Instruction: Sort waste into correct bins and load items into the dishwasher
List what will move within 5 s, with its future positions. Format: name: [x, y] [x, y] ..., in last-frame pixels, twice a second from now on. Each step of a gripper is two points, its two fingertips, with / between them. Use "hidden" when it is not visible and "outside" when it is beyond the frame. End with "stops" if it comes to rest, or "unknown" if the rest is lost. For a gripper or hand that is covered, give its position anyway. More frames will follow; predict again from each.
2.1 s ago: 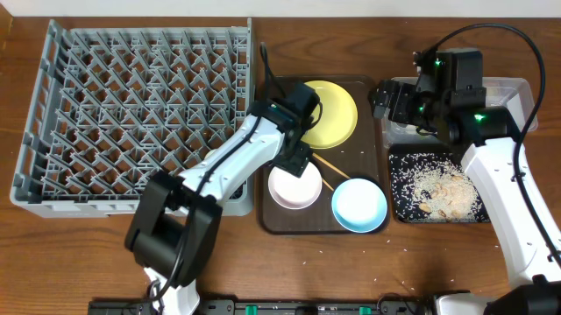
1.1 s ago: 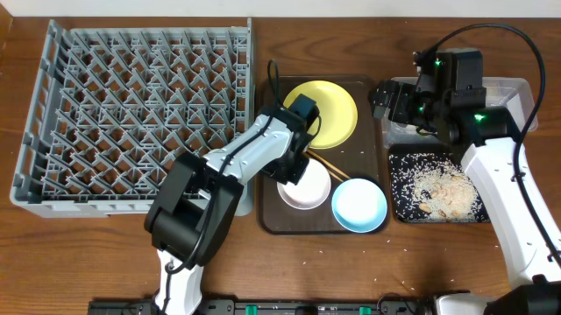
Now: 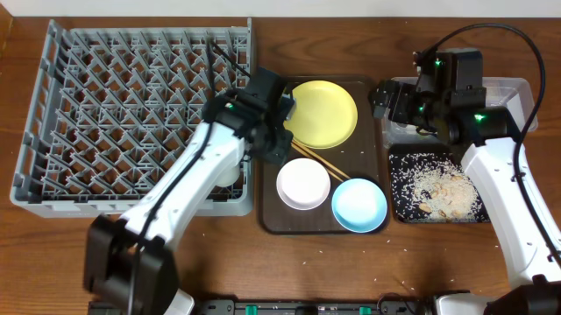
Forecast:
pale pink bowl: [303, 184] [303, 184] [303, 184] [303, 184] [303, 184] [303, 183] [303, 184] [304, 187] [306, 190] [308, 188] [304, 166]
robot's left gripper: [274, 150]/[276, 150] [287, 170]/[289, 171] [286, 171]/[287, 172] [280, 171]/[281, 171] [278, 168]/[279, 168] [282, 166]/[283, 167] [282, 166]/[283, 167] [282, 177]/[283, 178] [289, 184]/[290, 185] [289, 183]/[290, 184] [294, 181]/[295, 182]

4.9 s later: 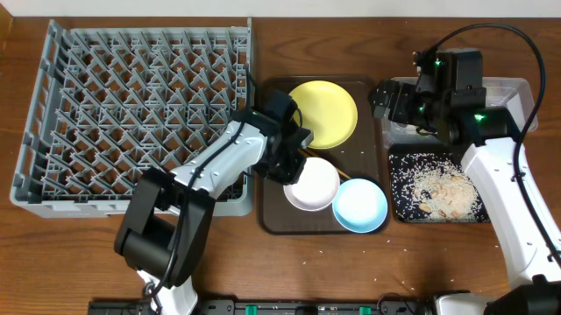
pale pink bowl: [311, 184] [285, 118] [242, 74] [199, 29] [192, 39] [193, 44] [195, 48] [198, 49] [201, 48] stops
robot's left gripper: [294, 180]/[295, 181] [267, 120]/[268, 120] [180, 64]/[182, 64] [173, 35]/[174, 35] [173, 40]/[174, 40] [174, 47]/[176, 46] [178, 51]/[179, 50] [181, 54]/[182, 54] [184, 47]/[186, 47] stops

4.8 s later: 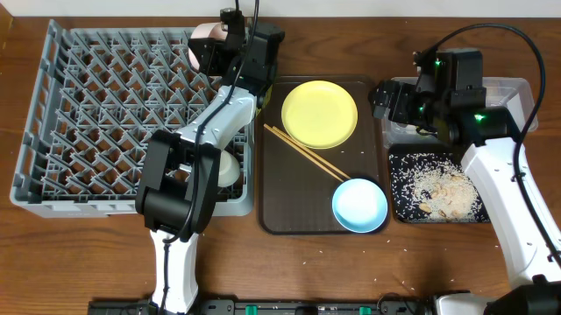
pale pink bowl: [206, 46] [205, 47] [205, 48] [207, 54] [215, 67] [222, 78] stops
light blue bowl: [359, 206] [359, 206] [359, 206] [359, 206] [359, 206] [359, 206] [359, 206] [359, 206] [359, 206] [355, 197] [324, 173]
robot's left gripper: [188, 44]/[190, 44] [172, 45]/[173, 45] [184, 52]/[185, 52] [194, 59]/[199, 60] [196, 60]/[216, 66] [209, 64]/[236, 70] [256, 105]/[274, 111] [311, 184]/[330, 182] [321, 196]/[345, 192] [321, 203]/[343, 197] [333, 201]/[334, 201]

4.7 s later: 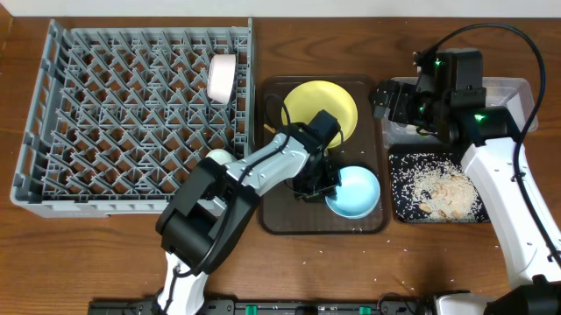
light blue bowl: [352, 192] [304, 160] [257, 129] [209, 98] [206, 105] [203, 111] [204, 120] [217, 125] [222, 128] stops
robot's left gripper: [330, 201]/[334, 200] [336, 194]/[338, 193] [277, 149]/[279, 149] [190, 99]/[192, 99] [180, 95]/[181, 95] [189, 101]/[190, 101] [185, 116]/[186, 116] [193, 123]/[208, 124] [194, 126]/[220, 125] [212, 120]/[248, 116] [247, 133]/[266, 136]

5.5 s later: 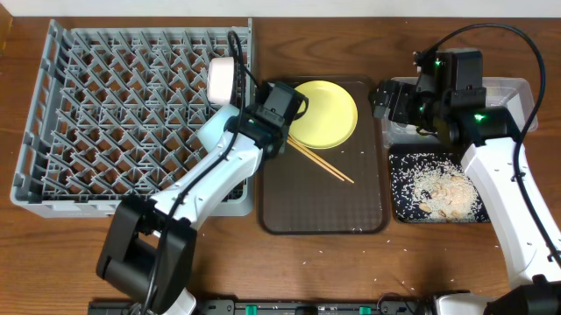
pale pink bowl: [221, 81] [221, 81] [221, 81] [221, 81] [221, 81] [221, 81] [221, 81] [223, 81] [231, 80] stops
light blue bowl: [220, 129] [217, 125] [214, 121] [211, 118] [209, 117] [208, 116] [207, 115] [209, 110] [225, 128] stops
robot's left gripper: [247, 124]/[266, 127] [245, 107]/[264, 109] [234, 99]/[253, 101] [223, 96]/[242, 96] [223, 93]/[243, 94] [221, 92]/[240, 94] [217, 91]/[236, 93] [221, 96]/[241, 100] [269, 101]/[291, 108] [277, 100]/[301, 105] [282, 109]/[308, 108]

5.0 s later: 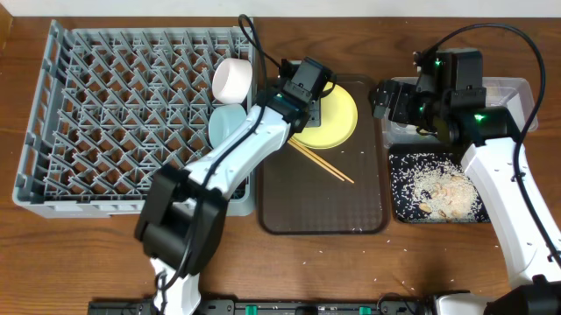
yellow plate: [319, 115] [319, 115] [326, 115] [332, 115] [338, 113] [342, 112] [334, 90] [285, 52] [212, 38] [170, 44] [154, 48]
robot's left gripper: [282, 109]/[308, 108] [277, 120]/[300, 114] [291, 125]/[307, 120] [299, 130]/[314, 123] [307, 130]/[308, 129] [309, 130]/[310, 129] [305, 104]/[306, 103] [240, 60]/[241, 59] [171, 55]/[172, 54] [127, 61]/[128, 60] [120, 61]/[122, 60]

